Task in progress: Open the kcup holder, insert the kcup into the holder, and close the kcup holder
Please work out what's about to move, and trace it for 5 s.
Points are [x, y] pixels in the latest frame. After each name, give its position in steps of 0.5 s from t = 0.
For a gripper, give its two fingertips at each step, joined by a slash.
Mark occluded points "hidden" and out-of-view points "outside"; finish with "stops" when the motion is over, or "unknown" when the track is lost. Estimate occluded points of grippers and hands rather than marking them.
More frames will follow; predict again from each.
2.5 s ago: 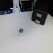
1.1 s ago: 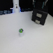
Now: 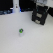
black k-cup drawer with grey handle: [40, 14] [40, 14] [40, 14] [40, 14] [40, 14] [40, 14] [40, 14] [40, 15] [39, 16] [39, 17] [39, 18]
robot gripper: [37, 11]/[44, 14] [37, 11]/[44, 14] [37, 11]/[44, 14] [36, 13]/[43, 16] [36, 15]/[42, 18] [36, 16]/[42, 18] [36, 16]/[41, 18] [36, 17]/[41, 19] [35, 19]/[40, 22] [35, 21]/[40, 24] [34, 23]/[40, 26]

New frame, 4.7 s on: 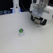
black k-cup drawer with grey handle: [39, 17] [39, 18] [39, 19] [38, 20] stops
robot gripper: [34, 22]/[40, 24] [34, 23]/[40, 26] [33, 25]/[40, 29] [32, 26]/[40, 30] [32, 26]/[40, 31] [30, 24]/[38, 31] [29, 22]/[34, 31] [27, 22]/[31, 31] [24, 23]/[26, 32] [22, 26]/[23, 35] [21, 29]/[22, 36]

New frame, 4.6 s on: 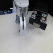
white k-cup with green lid: [21, 32] hidden hidden hidden [23, 29] [26, 21] [32, 13] [37, 10] [39, 10] [40, 11] [40, 13]
robot gripper: [22, 27]/[22, 35] [21, 30]/[22, 37] [22, 29]/[22, 35] [22, 28]/[23, 34] [23, 27]/[23, 32] [26, 19]/[28, 24] [31, 12]/[34, 15] [35, 9]/[39, 12] [37, 10]/[41, 12] [38, 11]/[42, 13] [38, 12]/[42, 14]

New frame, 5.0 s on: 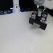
white k-cup with green lid: [40, 13] [40, 12] [39, 14] [39, 14] [39, 16] [39, 17] [39, 17] stops
robot gripper: [38, 12]/[42, 14] [37, 12]/[42, 14] [37, 13]/[41, 15] [37, 14]/[41, 16] [37, 14]/[42, 16] [36, 15]/[43, 17] [37, 13]/[45, 15] [36, 12]/[45, 14] [34, 14]/[43, 17] [33, 19]/[42, 22] [31, 23]/[40, 28]

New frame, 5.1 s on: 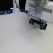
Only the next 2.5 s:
black k-cup drawer with grey handle: [38, 20] [39, 20] [39, 19] [39, 19] [39, 17] [40, 15]
robot gripper: [31, 24]/[41, 29] [32, 25]/[41, 29] [33, 26]/[42, 28] [34, 27]/[42, 27] [36, 24]/[43, 24] [37, 20]/[43, 20]

